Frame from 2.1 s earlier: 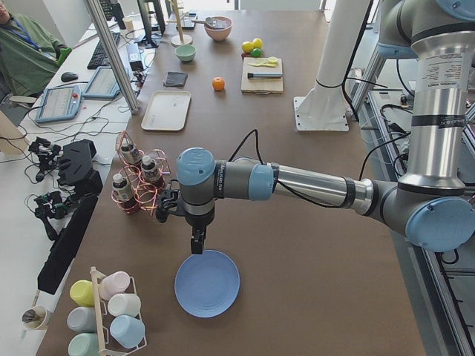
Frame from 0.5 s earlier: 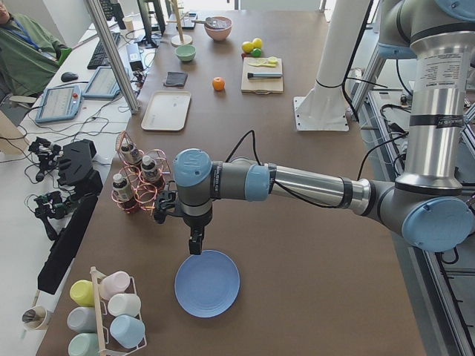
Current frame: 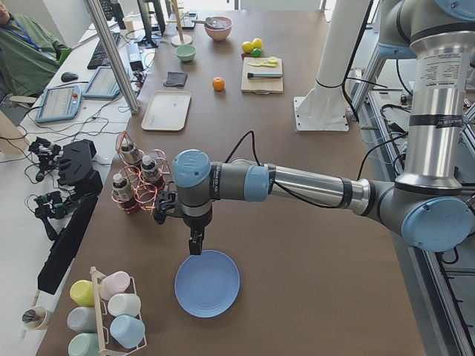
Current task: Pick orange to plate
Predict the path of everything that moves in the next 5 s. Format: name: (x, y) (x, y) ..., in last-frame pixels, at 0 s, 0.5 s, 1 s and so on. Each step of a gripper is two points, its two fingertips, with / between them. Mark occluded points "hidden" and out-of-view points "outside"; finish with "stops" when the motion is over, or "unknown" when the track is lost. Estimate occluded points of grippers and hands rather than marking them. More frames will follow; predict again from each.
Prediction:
robot's left gripper: (198, 251)/(203, 224) (198, 249)/(202, 223) (197, 246)/(202, 220) (197, 247)/(202, 221) (197, 247)/(202, 221) (196, 247)/(201, 220) (195, 246)/(200, 220) (190, 241)/(196, 216) (188, 249)/(195, 223) (197, 269)/(202, 241) (207, 288)/(211, 258)

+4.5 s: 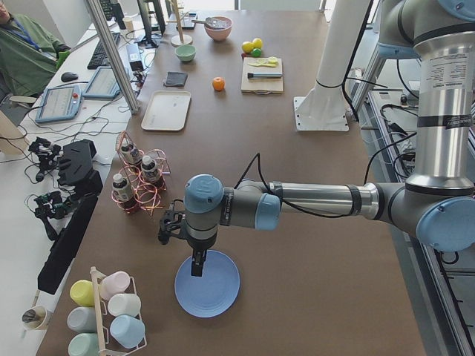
robot's left gripper: (198, 270)/(203, 242) (208, 291)/(212, 261) (216, 324)/(221, 293) (219, 337)/(224, 304) (203, 328)/(208, 297) (203, 323)/(207, 293) (210, 329)/(212, 299) (221, 330)/(221, 301) (229, 328)/(228, 300) (227, 326)/(227, 299) (226, 319)/(226, 297)
robot's right gripper: (224, 2)/outside (223, 5)/outside (224, 8)/(222, 2) (223, 10)/(221, 4) (220, 14)/(219, 8) (219, 14)/(218, 8) (219, 14)/(218, 8) (218, 14)/(217, 8) stops

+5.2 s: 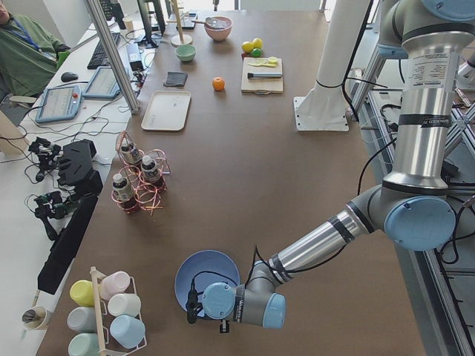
blue plate: (207, 283) (201, 259) (195, 234) (189, 209) (197, 171) (210, 137) (224, 102) (229, 105) (232, 111) stops
robot's left gripper: (226, 318)/(226, 299) (228, 311)/(227, 306) (216, 292)/(216, 290) (193, 242)/(193, 241) (199, 174)/(199, 173) (213, 126)/(213, 125) (228, 114)/(228, 114) (240, 117)/(240, 117) (235, 124)/(235, 123) (222, 125)/(221, 112) (204, 128)/(205, 111)
robot's right gripper: (215, 13)/(214, 7) (215, 13)/(214, 7) (215, 13)/(214, 6) (215, 13)/(214, 7) (214, 17)/(213, 10) (215, 19)/(215, 12) (214, 19)/(215, 12) (210, 32)/(213, 27) (212, 50)/(216, 44) (217, 62)/(221, 56) (216, 77)/(220, 69)

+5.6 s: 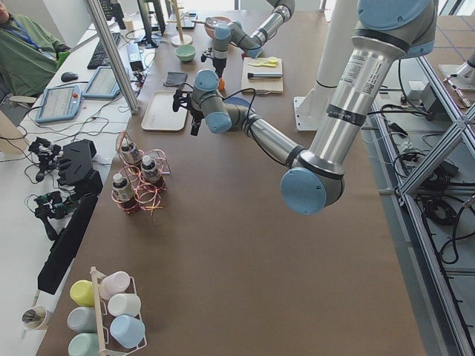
orange: (218, 84) (216, 81) (218, 84) (227, 96) (235, 108) (232, 110) stops
robot's left gripper: (193, 134)/(197, 117) (192, 134)/(196, 116) (185, 136)/(189, 118) (166, 151)/(171, 132) (157, 160)/(163, 139) (157, 165)/(163, 144) (154, 166)/(160, 145) (148, 196)/(161, 175) (155, 223)/(170, 200) (165, 238)/(178, 213) (175, 249)/(184, 223)
robot's right gripper: (216, 90)/(219, 82) (215, 88)/(218, 82) (216, 89)/(219, 82) (233, 106)/(235, 98) (235, 116)/(236, 108) (230, 117)/(232, 108) (228, 103)/(230, 93) (224, 69)/(225, 59) (221, 41)/(220, 32) (224, 12)/(222, 5) (230, 3)/outside

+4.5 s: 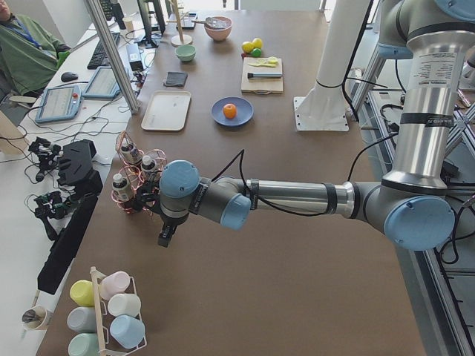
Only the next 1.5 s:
robot's left gripper: (166, 239)/(178, 214) (175, 250)/(185, 223) stops
robot's right gripper: (224, 11)/(222, 3) (230, 3)/outside stops

